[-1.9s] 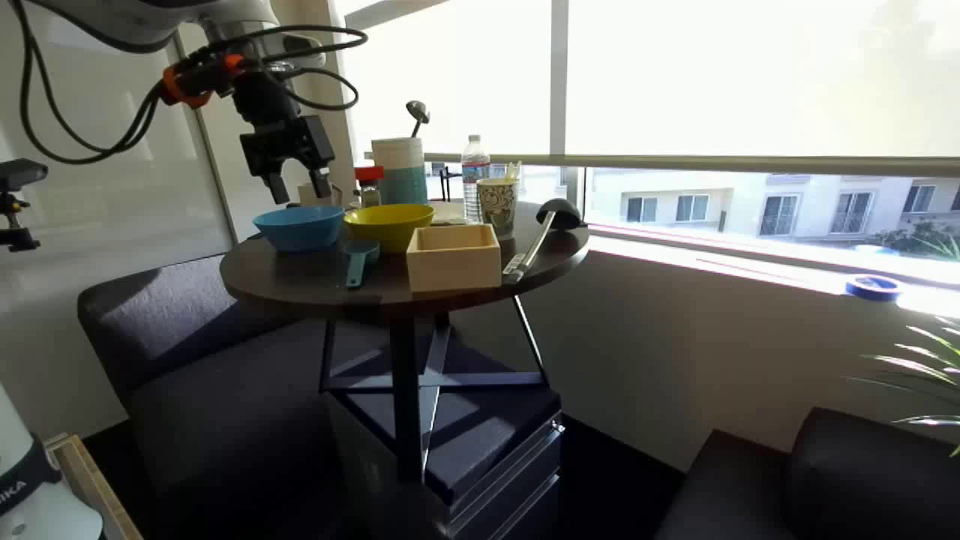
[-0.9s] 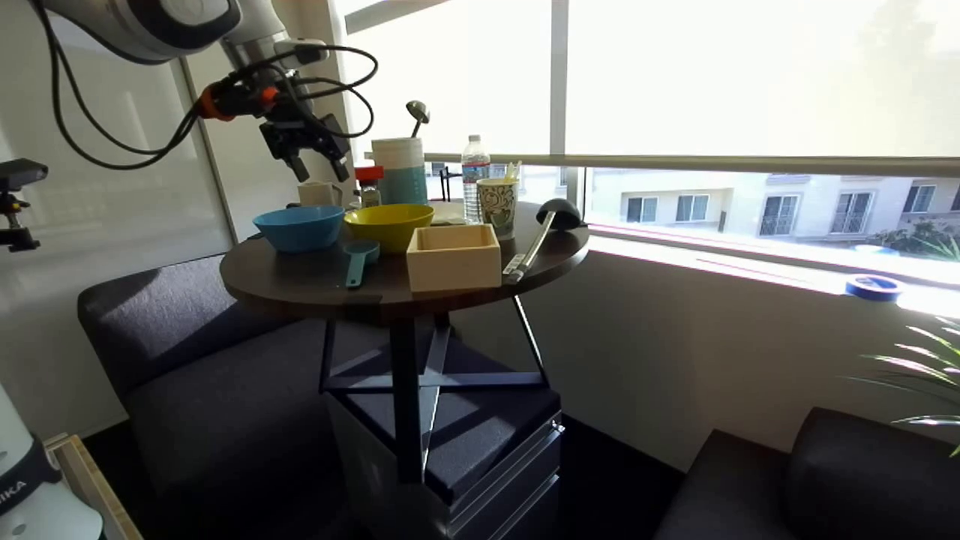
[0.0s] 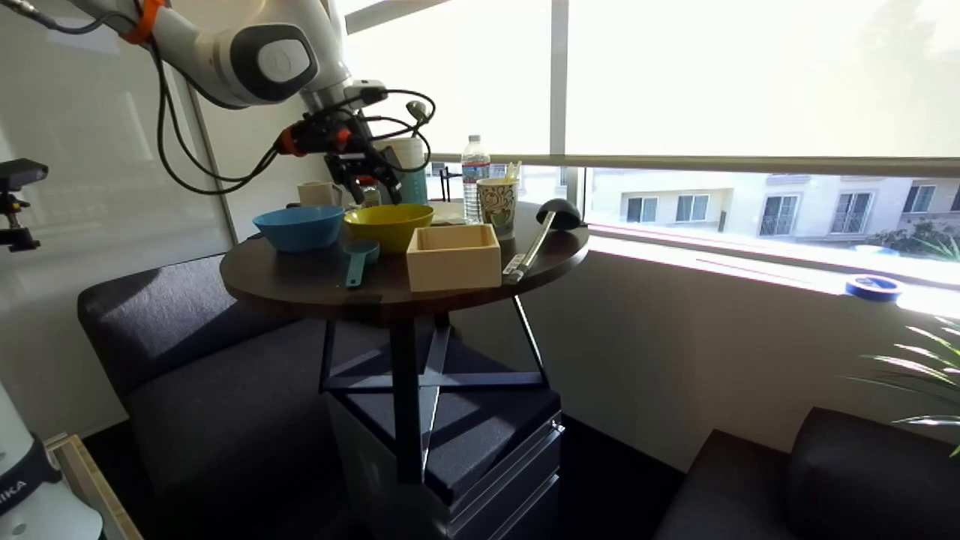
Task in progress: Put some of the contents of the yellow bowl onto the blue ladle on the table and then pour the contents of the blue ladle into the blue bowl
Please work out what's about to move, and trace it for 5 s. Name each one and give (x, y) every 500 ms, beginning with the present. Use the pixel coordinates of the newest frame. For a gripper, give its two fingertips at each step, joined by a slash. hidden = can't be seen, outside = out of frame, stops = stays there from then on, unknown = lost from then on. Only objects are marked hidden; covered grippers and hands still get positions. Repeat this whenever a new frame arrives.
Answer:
gripper: (395, 202)/(361, 202) (410, 223)/(376, 223) (410, 235)/(390, 235) (401, 234)/(397, 234) (392, 220)/(388, 220) (369, 201)/(364, 201) (342, 206)/(337, 207) (341, 225)/(336, 225) (361, 235)/(356, 234) (369, 247)/(364, 247) (361, 257)/(355, 257)

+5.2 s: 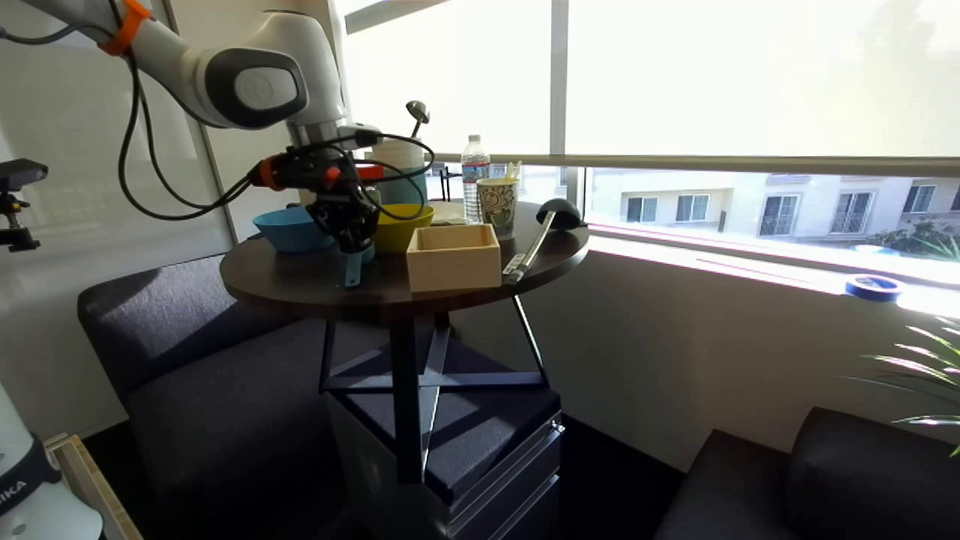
gripper: (363, 257)/(350, 256) (365, 242)/(344, 241) (351, 245)/(344, 244) (346, 244)/(345, 244) (354, 197)/(339, 199) (388, 193)/(353, 199) (411, 220)/(373, 224) (413, 237)/(389, 239) (402, 231)/(396, 232) (396, 209)/(390, 210) (379, 199)/(372, 199)

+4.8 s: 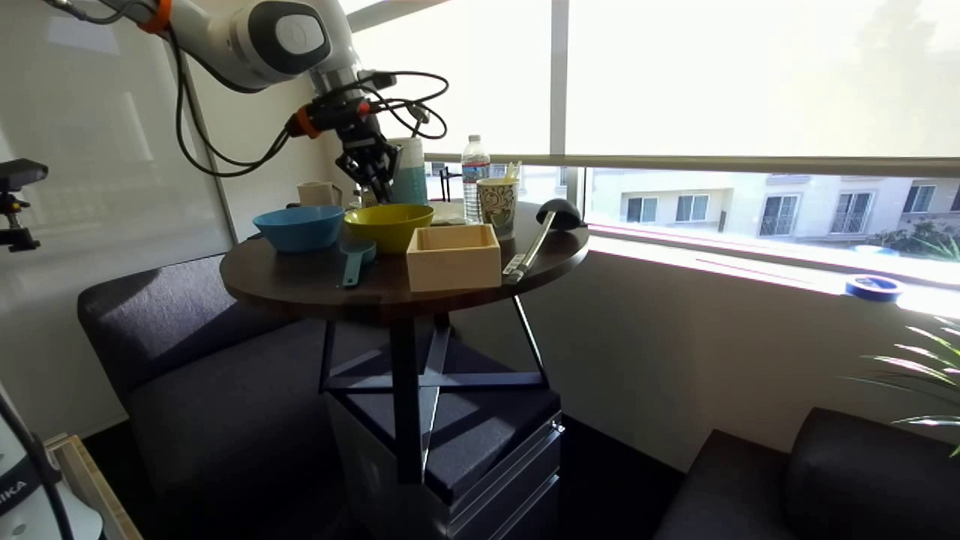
gripper: (389, 200)/(383, 201) (359, 198)/(353, 199) (352, 217)/(345, 217) (358, 229)/(351, 229) (362, 236)/(355, 235) (373, 234)/(347, 233) (378, 203)/(336, 205) (388, 196)/(348, 200) (407, 223)/(369, 225) (406, 237)/(387, 237) (401, 222)/(396, 222)

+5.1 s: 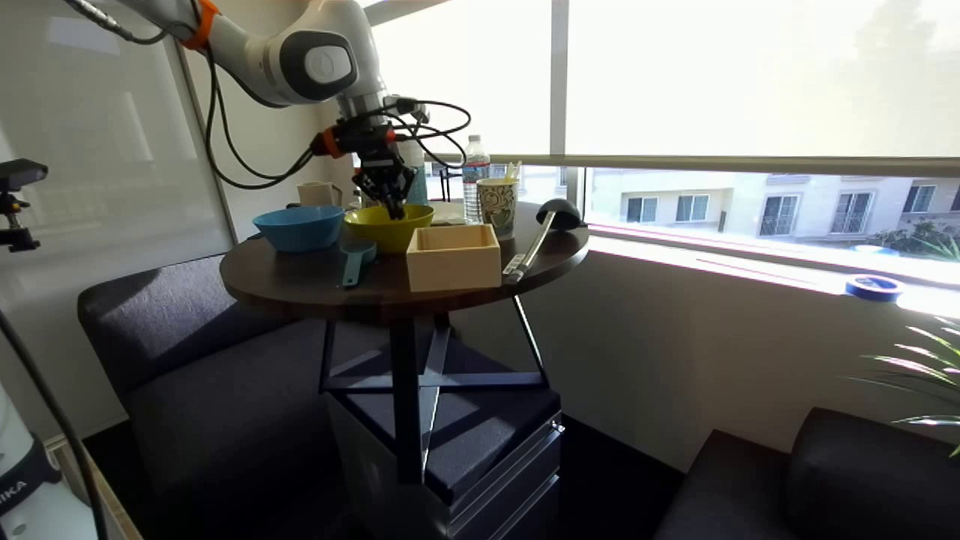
gripper: (400, 218)/(395, 218) (384, 194)/(379, 195) (348, 202)/(342, 202) (345, 226)/(340, 225) (359, 233)/(353, 233) (365, 242)/(357, 242) (375, 238)/(344, 238) (378, 241)/(334, 239) (370, 244)/(329, 239) (366, 254)/(324, 248) (358, 263)/(331, 259)

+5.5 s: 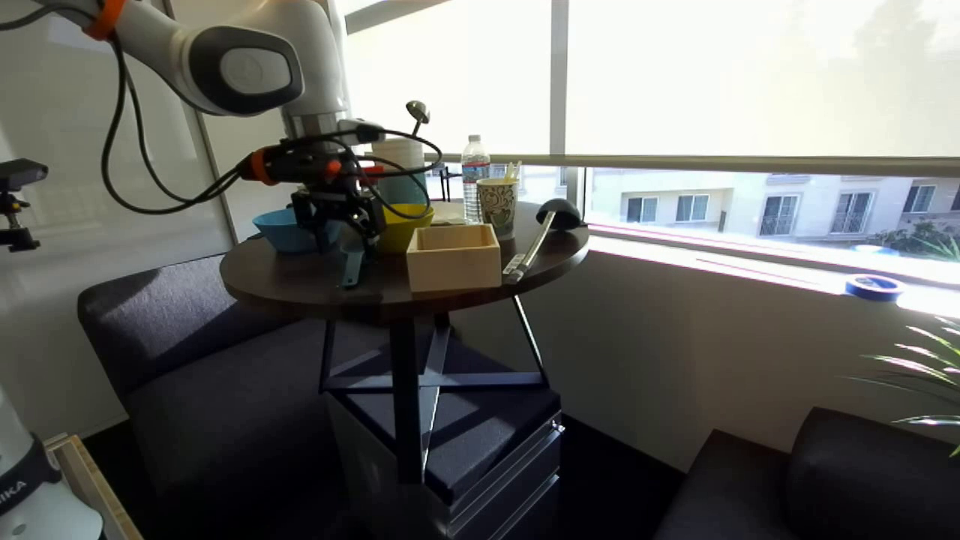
blue ladle: (357, 261) (357, 261) (359, 260) (361, 260) (361, 256) (356, 246) (343, 230) (334, 205) (304, 198) (282, 194) (274, 188)
gripper: (369, 257)/(328, 253) (376, 262)/(338, 259) (366, 267)/(350, 266) (364, 267)/(353, 267) (369, 262)/(357, 263) (362, 252)/(350, 254) (347, 238)/(335, 241) (338, 209)/(326, 212) (308, 202)/(296, 204) (285, 199)/(273, 199) (277, 201)/(265, 197)

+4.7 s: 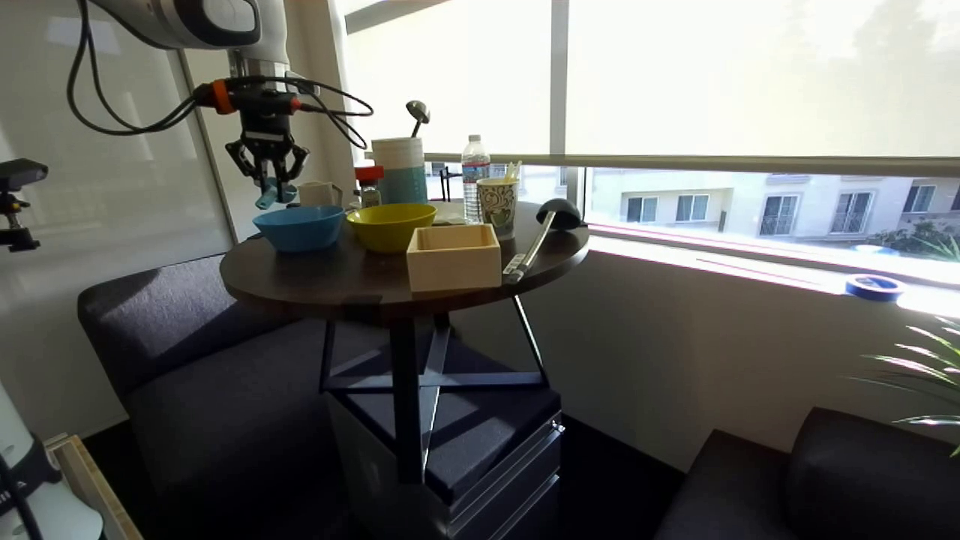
blue ladle: (276, 193) (273, 186) (270, 178) (267, 171) (264, 166) (262, 156) (259, 152) (256, 149) (256, 149) (257, 145) (257, 136)
gripper: (282, 201)/(269, 200) (276, 198)/(264, 194) (273, 186)/(262, 179) (268, 184)/(259, 176) (267, 179)/(258, 170) (265, 170)/(257, 159) (261, 163)/(254, 152) (255, 160)/(250, 149) (255, 162)/(250, 150) (258, 160)/(253, 148) (256, 148)/(253, 135)

